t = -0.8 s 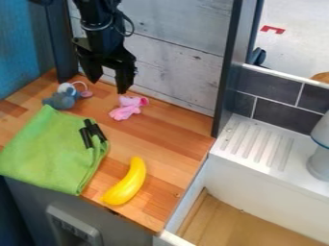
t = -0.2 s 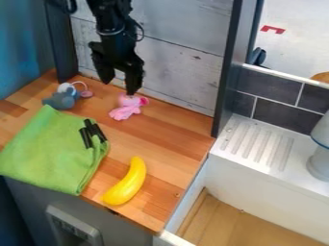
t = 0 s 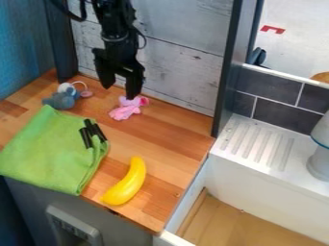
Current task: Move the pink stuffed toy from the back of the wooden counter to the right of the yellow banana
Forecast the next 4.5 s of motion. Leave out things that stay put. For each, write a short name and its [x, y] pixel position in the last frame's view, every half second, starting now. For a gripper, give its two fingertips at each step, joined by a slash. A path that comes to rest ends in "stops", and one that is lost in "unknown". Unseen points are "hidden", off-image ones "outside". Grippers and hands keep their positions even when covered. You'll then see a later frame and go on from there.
pink stuffed toy: [128, 107] [128, 107] [126, 108] [148, 105] [158, 135] [172, 149] [177, 154] stops
black robot gripper: [106, 89]/[130, 100] [114, 106]/[136, 115] [118, 112]/[131, 119] [140, 108]/[154, 116] [150, 139]/[164, 148] [163, 153]/[176, 162] [168, 152]/[187, 164] [145, 111]/[168, 126] [93, 81]/[118, 95] [50, 64]/[76, 75]

